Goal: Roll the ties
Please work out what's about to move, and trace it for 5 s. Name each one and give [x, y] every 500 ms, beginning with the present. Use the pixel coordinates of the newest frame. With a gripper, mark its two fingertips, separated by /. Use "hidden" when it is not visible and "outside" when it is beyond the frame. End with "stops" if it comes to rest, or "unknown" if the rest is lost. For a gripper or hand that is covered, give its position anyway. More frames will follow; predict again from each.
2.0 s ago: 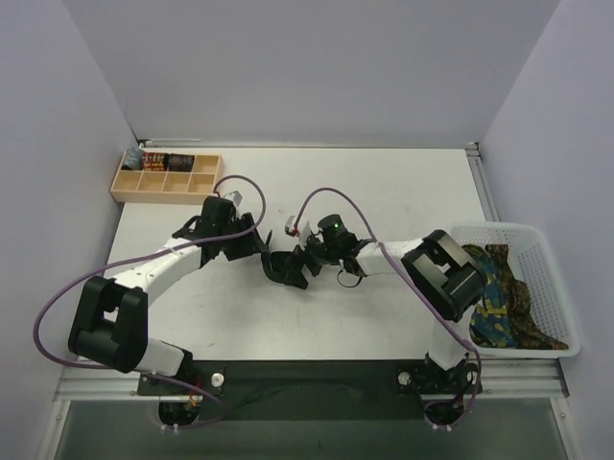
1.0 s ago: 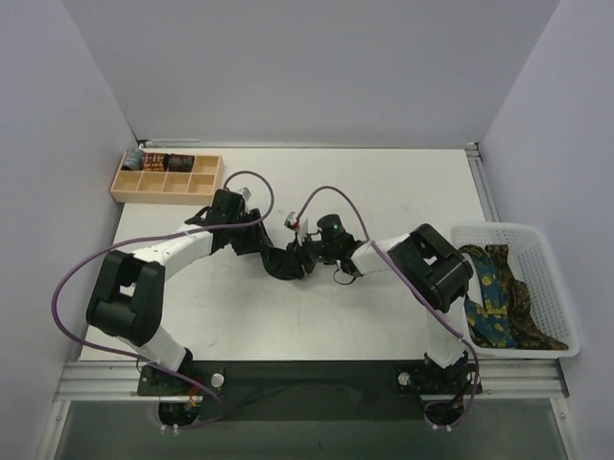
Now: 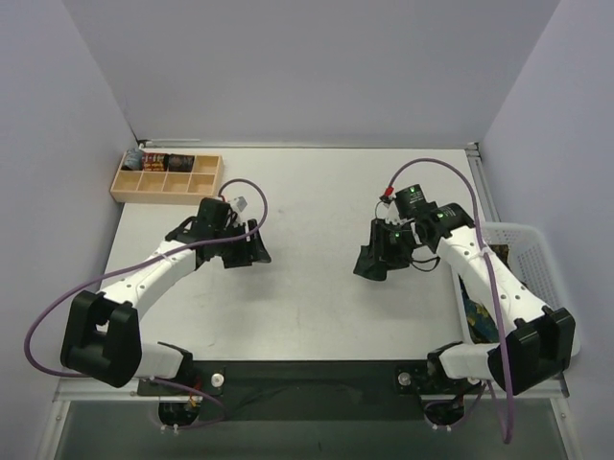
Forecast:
dark green tie: [370, 264] [356, 271] [345, 273] [337, 271] [336, 269] [340, 267] [345, 266] stops
robot's left gripper: [251, 263]/[271, 259] [243, 279]/[263, 274] [243, 285]/[262, 280] [245, 286]/[264, 280] [246, 286]/[266, 281] [248, 285]/[268, 280] [259, 280]/[285, 275] [304, 265]/[329, 258] [326, 265]/[347, 258] [331, 272]/[351, 265] [334, 269]/[353, 260]
robot's right gripper: [365, 269]/[374, 270] [356, 279]/[364, 279] [328, 280]/[335, 282] [327, 274]/[333, 277] [329, 270]/[343, 276] [333, 259]/[353, 267] [356, 247]/[383, 251] [365, 264]/[378, 268] [361, 262]/[369, 266] [356, 261]/[361, 264] [355, 260]/[359, 263]

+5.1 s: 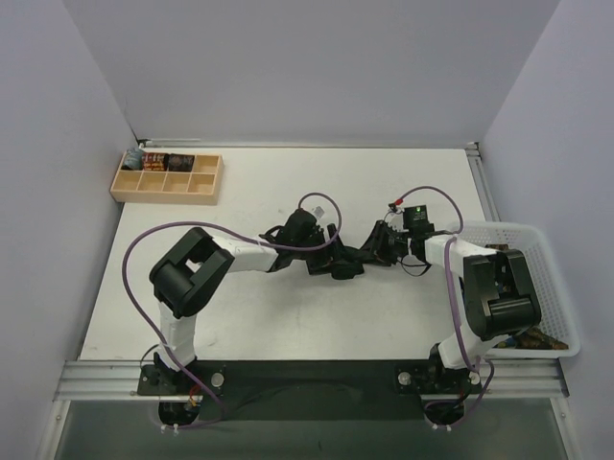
dark green tie: [347, 264] [346, 263] [344, 262] [287, 228] [228, 194] [199, 181] [203, 183] stops
robot's left gripper: [336, 269]/[355, 261] [339, 267]/[353, 260] [339, 266]/[348, 262] [283, 237]/[292, 231] [203, 177]/[214, 173] [186, 185]/[199, 184] [196, 189]/[209, 191] [199, 189]/[212, 191] [194, 188]/[215, 191] [187, 180]/[216, 181] [155, 191]/[193, 184]
robot's right gripper: [354, 258]/[359, 261] [353, 258]/[357, 261] [353, 258]/[359, 261] [367, 242]/[392, 245] [373, 262]/[400, 265] [376, 269]/[404, 273] [377, 268]/[405, 272] [378, 271]/[406, 275] [380, 274]/[408, 276] [383, 270]/[413, 272] [419, 265]/[457, 266]

